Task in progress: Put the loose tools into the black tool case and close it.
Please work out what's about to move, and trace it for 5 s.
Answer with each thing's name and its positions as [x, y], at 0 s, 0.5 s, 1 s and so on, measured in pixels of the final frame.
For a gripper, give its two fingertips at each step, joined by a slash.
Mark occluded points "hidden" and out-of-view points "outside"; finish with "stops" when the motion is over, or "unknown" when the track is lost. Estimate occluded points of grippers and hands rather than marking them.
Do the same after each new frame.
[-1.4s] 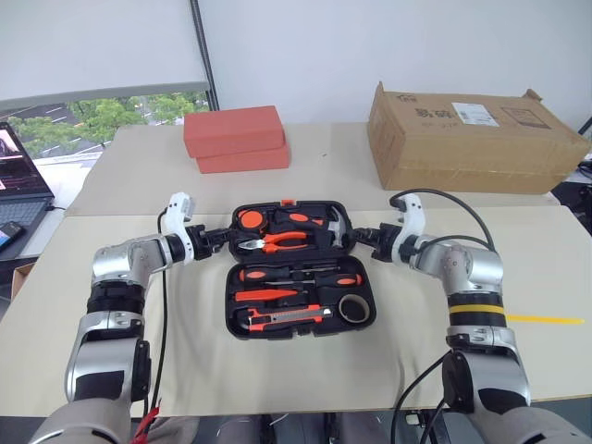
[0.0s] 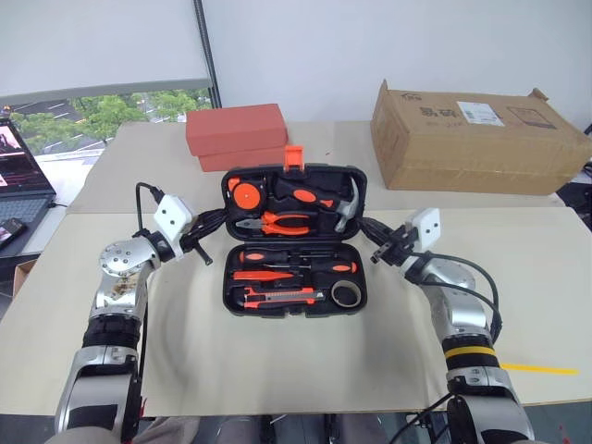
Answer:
black tool case: [294, 241] [298, 267] [304, 279] [304, 274] [300, 252] [297, 239] [297, 239] [297, 239] [297, 239] [294, 238] [292, 236]
left gripper: [228, 210]/[228, 215] [226, 247]/[227, 260] [200, 248]/[211, 279] [247, 212]/[261, 246] [277, 217]/[289, 249] [293, 219]/[305, 248] [294, 220]/[305, 247] [292, 220]/[306, 247] [292, 222]/[306, 249] [291, 222]/[306, 250] [287, 218]/[302, 247]
right gripper: [359, 217]/[357, 222] [374, 245]/[368, 256] [398, 303]/[394, 323] [352, 322]/[350, 343] [352, 284]/[344, 300] [345, 264]/[333, 278] [335, 260]/[320, 276] [330, 258]/[318, 269] [329, 260]/[315, 270] [324, 260]/[311, 269] [323, 258]/[309, 265]

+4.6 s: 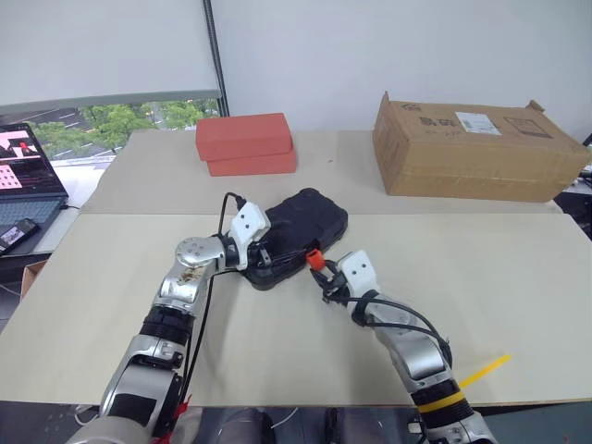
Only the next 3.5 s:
black tool case: [293, 238] [291, 236] [290, 235] [290, 235] [288, 234] [287, 234] [283, 234] [278, 234]
left gripper: [290, 222]/[306, 251] [286, 217]/[302, 246] [283, 216]/[300, 244] [282, 216]/[299, 243] [280, 216]/[297, 243] [280, 216]/[296, 243] [272, 216]/[289, 243] [250, 216]/[270, 241]
right gripper: [323, 260]/[310, 269] [323, 257]/[309, 265] [322, 255]/[308, 264] [320, 252]/[307, 260] [324, 239]/[302, 255] [328, 246]/[316, 256] [320, 236]/[315, 241] [362, 241]/[348, 252]

